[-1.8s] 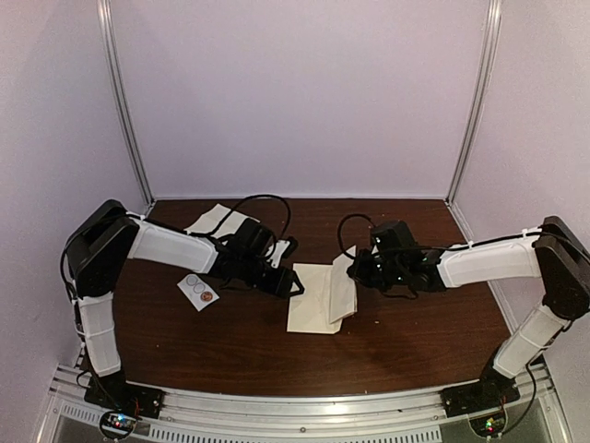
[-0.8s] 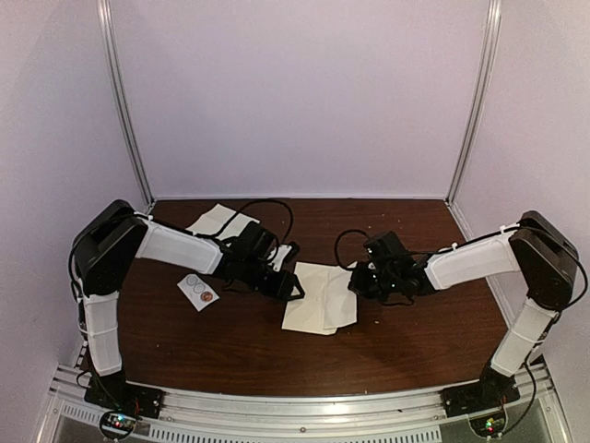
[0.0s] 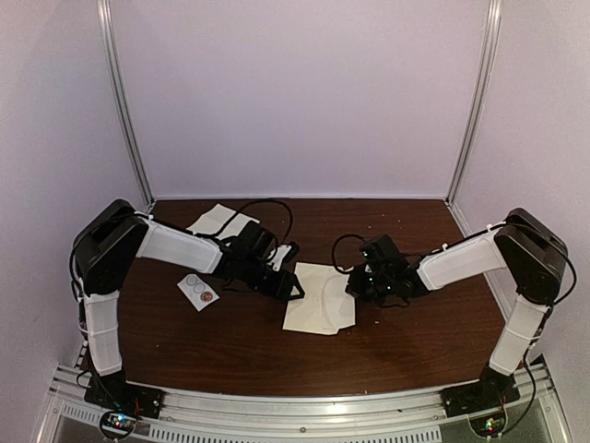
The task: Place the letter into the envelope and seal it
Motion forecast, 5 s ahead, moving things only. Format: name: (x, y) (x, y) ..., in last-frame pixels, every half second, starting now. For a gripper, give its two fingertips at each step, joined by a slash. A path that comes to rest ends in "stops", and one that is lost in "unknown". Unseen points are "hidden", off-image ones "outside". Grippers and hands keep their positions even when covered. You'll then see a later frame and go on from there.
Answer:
cream envelope: (318, 299) (319, 298) (321, 298) (323, 297) (340, 296) (358, 296) (364, 305) (349, 315) (338, 320) stops
small folded cream letter: (337, 298) (334, 296) (332, 296) (330, 296) (347, 295) (363, 294) (370, 302) (355, 313) (343, 318) stops
robot's left gripper: (290, 293)/(304, 296) (291, 294)/(305, 297) (294, 295)/(306, 297) (296, 295)/(308, 297) (300, 303)/(313, 305) (294, 287)/(312, 291) (294, 295)/(312, 299) (309, 296)/(321, 299) (313, 311)/(324, 313) (313, 308)/(325, 312) (300, 278)/(315, 283)
robot's right gripper: (348, 289)/(348, 289) (344, 288)/(344, 288) (340, 288)/(340, 288) (337, 286)/(337, 286) (337, 293)/(337, 293) (345, 275)/(365, 280) (353, 282)/(375, 284) (332, 301)/(351, 305) (329, 298)/(348, 303) (345, 282)/(365, 285) (344, 292)/(360, 293)

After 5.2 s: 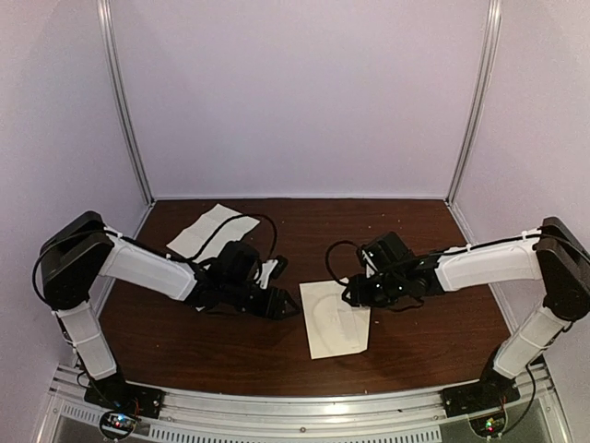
small folded cream letter: (340, 317) (340, 318) (339, 319) (338, 320) (337, 320) (336, 320) (334, 320) (333, 320) (327, 322) hidden hidden
robot's left gripper: (285, 309)/(300, 310) (288, 319)/(301, 319) (297, 317)/(306, 318) (298, 317)/(306, 317) (299, 317)/(307, 317) (300, 316)/(307, 316) (301, 316)/(308, 316) (301, 315)/(309, 315) (304, 313)/(311, 313) (276, 267)/(299, 269) (197, 235)/(221, 231)
robot's right gripper: (344, 296)/(359, 298) (345, 307)/(357, 309) (344, 308)/(351, 309) (344, 311)/(347, 311) (343, 312)/(344, 312) (341, 313)/(341, 313) (338, 313)/(338, 313) (335, 314)/(336, 314) (331, 315)/(334, 316) (332, 279)/(355, 283) (342, 260)/(372, 262)

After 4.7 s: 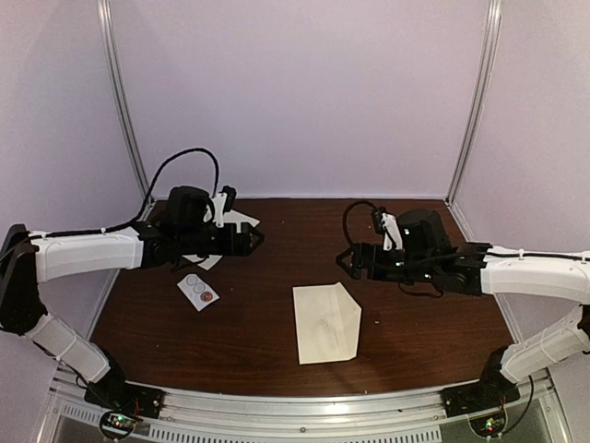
creased white letter sheet: (213, 235) (213, 235) (213, 235) (216, 235) (231, 246) (261, 270) stops
robot's left gripper: (237, 239)/(263, 238) (181, 223)/(205, 217) (195, 240)/(217, 237) (204, 252)/(226, 249) (231, 264)/(252, 263) (268, 290)/(289, 290) (253, 223)/(275, 220) (227, 246)/(243, 242) (224, 262)/(238, 259) (228, 263)/(237, 261) (231, 263)/(237, 262)
robot's right gripper: (337, 260)/(366, 264) (344, 264)/(375, 266) (358, 252)/(389, 258) (362, 251)/(393, 258) (363, 251)/(393, 258) (359, 257)/(389, 263) (337, 242)/(366, 248) (312, 252)/(335, 257) (297, 255)/(315, 260) (291, 253)/(306, 259) (286, 251)/(296, 257)

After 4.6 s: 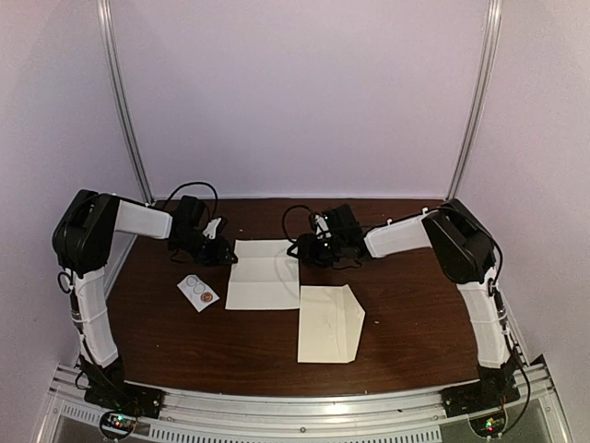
creased white letter sheet: (264, 274) (264, 273) (265, 271) (280, 261) (299, 248) (304, 265) (302, 277) (304, 281) (302, 277) (304, 278) (310, 284)
robot's left gripper: (230, 263)/(237, 261) (232, 263)/(237, 262) (232, 264)/(237, 262) (225, 255)/(237, 253) (215, 198)/(228, 203) (271, 237)/(279, 258) (277, 251)/(285, 272) (281, 259)/(286, 274) (286, 270)/(286, 271) (289, 272)/(289, 272) (296, 281)/(296, 281)
robot's right gripper: (289, 252)/(302, 258) (286, 248)/(294, 254) (288, 244)/(291, 247) (296, 242)/(296, 242) (312, 202)/(312, 202) (309, 227)/(309, 227) (303, 240)/(303, 240) (301, 245)/(301, 245) (301, 245)/(302, 245) (311, 231)/(331, 221) (310, 247)/(319, 231)

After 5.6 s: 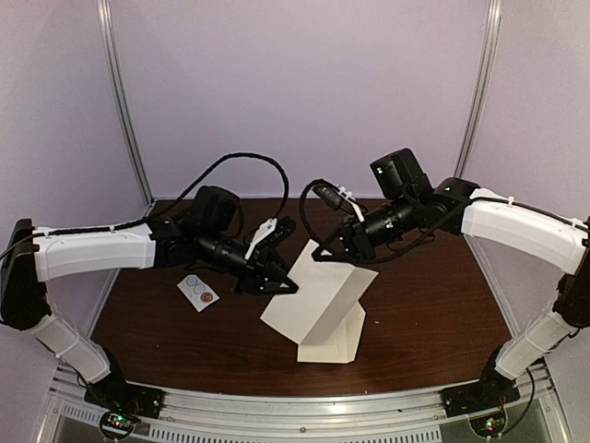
creased white letter sheet: (316, 292) (303, 267) (285, 235) (278, 226) (277, 232) (277, 236) (277, 239) (277, 245) (275, 237) (273, 228) (274, 225)
robot's left gripper: (297, 281)/(296, 290) (301, 282)/(301, 282) (265, 227)/(265, 227) (266, 225)/(266, 225) (268, 231)/(268, 232) (268, 232)/(268, 232) (270, 232)/(270, 240) (271, 226)/(269, 246) (273, 244)/(272, 246) (271, 238)/(270, 238) (259, 223)/(259, 223)
robot's right gripper: (314, 257)/(314, 257) (311, 257)/(318, 246) (350, 182)/(374, 176) (306, 221)/(324, 217) (288, 227)/(302, 222) (287, 231)/(291, 227) (286, 231)/(286, 231) (286, 236)/(286, 236) (289, 239)/(289, 239) (288, 242)/(295, 233) (287, 254)/(289, 253)

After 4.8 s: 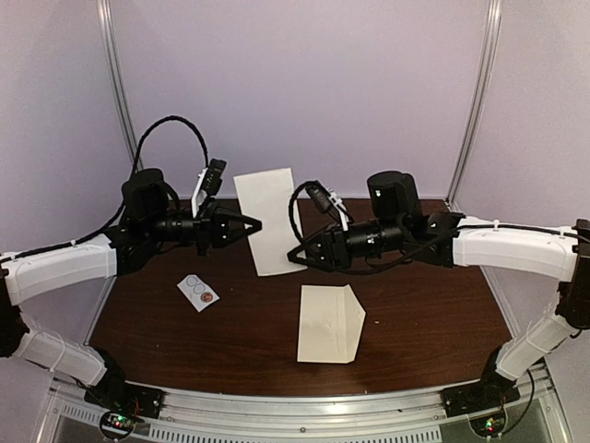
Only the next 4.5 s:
creased white letter sheet: (271, 222) (277, 230) (284, 255) (290, 280) (287, 274) (277, 233) (274, 217) (278, 223) (288, 270) (282, 286)
robot's left gripper: (260, 224)/(260, 225) (255, 212)/(255, 227) (237, 183)/(245, 208) (275, 250)/(273, 263) (271, 257)/(271, 257) (243, 214)/(243, 215) (231, 203)/(231, 203) (233, 200)/(237, 211) (228, 202)/(241, 221) (268, 263)/(272, 283)
robot's right gripper: (288, 258)/(295, 251) (291, 256)/(291, 256) (309, 283)/(309, 283) (316, 307)/(316, 307) (317, 300)/(323, 288) (322, 231)/(342, 213) (307, 223)/(309, 217) (311, 224)/(311, 224) (312, 262)/(312, 262) (305, 279)/(305, 279)

